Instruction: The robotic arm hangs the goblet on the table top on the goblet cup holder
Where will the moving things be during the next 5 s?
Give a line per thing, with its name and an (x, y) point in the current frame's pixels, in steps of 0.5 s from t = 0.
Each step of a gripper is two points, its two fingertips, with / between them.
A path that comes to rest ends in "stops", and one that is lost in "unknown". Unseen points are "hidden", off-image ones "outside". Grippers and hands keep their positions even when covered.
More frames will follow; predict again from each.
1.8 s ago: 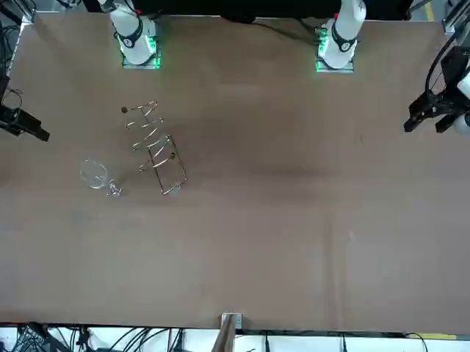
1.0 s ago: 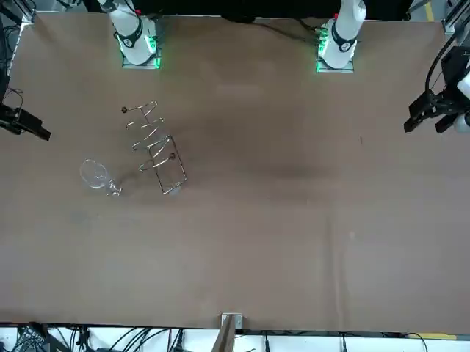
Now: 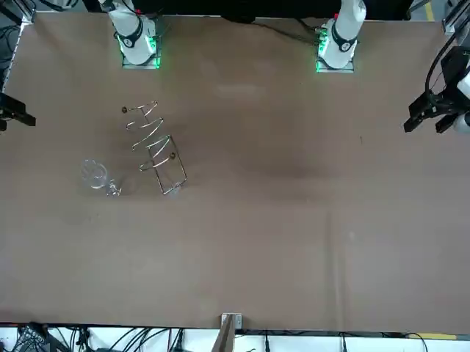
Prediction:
left gripper: (35, 122)/(6, 127) (33, 128)/(9, 147) (41, 135)/(24, 160) (52, 147)/(41, 175) (64, 158)/(54, 184) (76, 169)/(67, 193) (85, 175)/(77, 198) (94, 179)/(85, 203) (103, 183)/(93, 207) (107, 184)/(98, 208) (110, 184)/(102, 207)

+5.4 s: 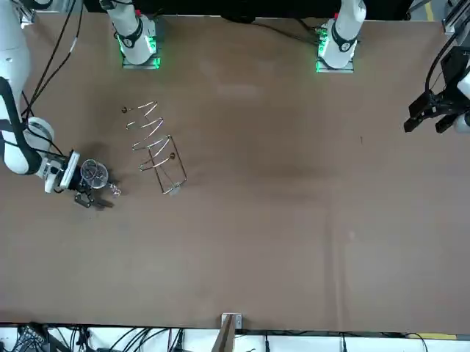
clear glass goblet: (99, 177) (99, 177) (99, 179) (100, 182) (99, 182) (99, 183) (99, 184) (97, 184) (92, 186) (83, 190) (89, 202)
left gripper: (113, 183)/(105, 206) (116, 184)/(108, 207) (118, 187)/(112, 204) (119, 191)/(115, 200) (119, 193)/(117, 199) (120, 194)/(118, 198) (119, 195)/(118, 198) (116, 196)/(114, 199) (109, 199)/(107, 202) (95, 200)/(94, 203) (87, 200)/(85, 204)

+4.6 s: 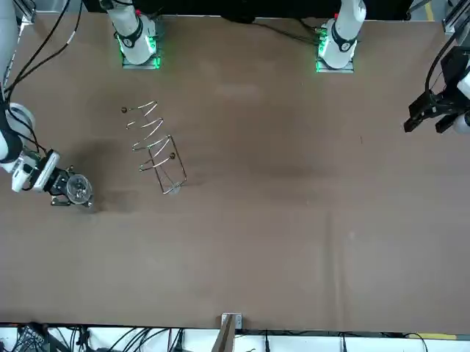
clear glass goblet: (80, 191) (93, 205) (90, 206) (85, 210) (82, 210) (82, 199) (86, 186) (82, 178) (88, 175) (93, 172) (98, 173)
left gripper: (92, 200)/(90, 203) (85, 200)/(83, 204) (81, 199)/(79, 203) (76, 197)/(73, 202) (75, 188)/(70, 195) (79, 173)/(74, 179) (84, 161)/(79, 165) (82, 153)/(79, 154) (91, 152)/(88, 152) (99, 151)/(97, 150) (104, 153)/(101, 150)

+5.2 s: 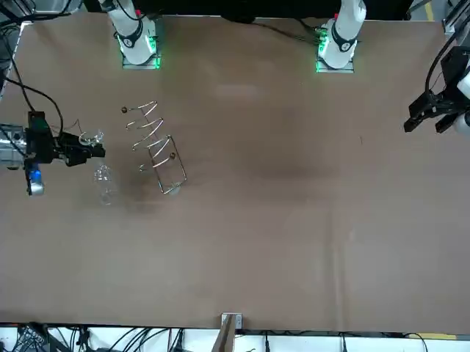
clear glass goblet: (101, 173) (108, 175) (115, 176) (123, 176) (129, 177) (133, 176) (137, 176) (139, 177) (140, 176) (141, 174) (142, 170)
left gripper: (105, 153)/(103, 150) (112, 159)/(110, 155) (120, 161)/(118, 158) (128, 163)/(126, 160) (134, 165)/(132, 161) (138, 165)/(136, 161) (142, 165)/(140, 162) (145, 166)/(142, 163) (146, 166)/(144, 162) (147, 164)/(145, 160) (148, 160)/(146, 156)

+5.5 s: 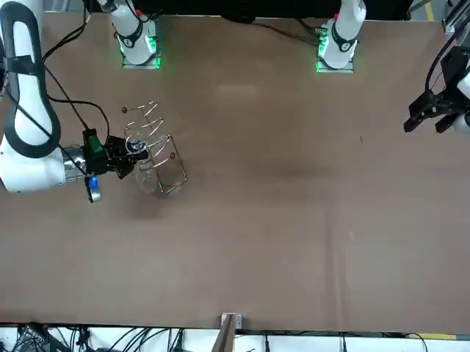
clear glass goblet: (143, 166) (146, 166) (151, 167) (152, 167) (152, 166) (157, 166) (167, 161) (167, 160) (160, 165) stops
left gripper: (148, 155)/(146, 152) (153, 155)/(151, 152) (157, 157)/(155, 153) (159, 156)/(157, 153) (159, 155)/(157, 151) (159, 156)/(155, 148) (158, 159)/(150, 144) (153, 163)/(145, 143) (140, 168)/(130, 147) (119, 174)/(109, 156) (85, 186)/(81, 185)

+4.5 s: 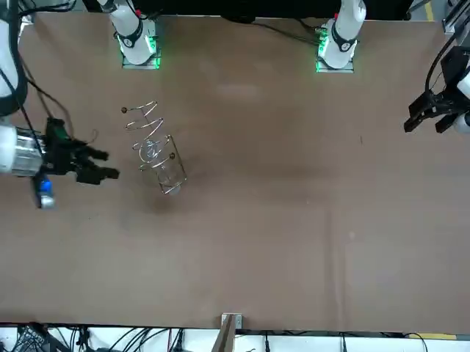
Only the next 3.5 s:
left gripper: (119, 174)/(109, 156) (85, 186)/(81, 185) (68, 186)/(65, 186) (60, 169)/(56, 170) (52, 147)/(49, 148) (52, 134)/(48, 136) (55, 131)/(52, 132) (57, 128)/(53, 130)

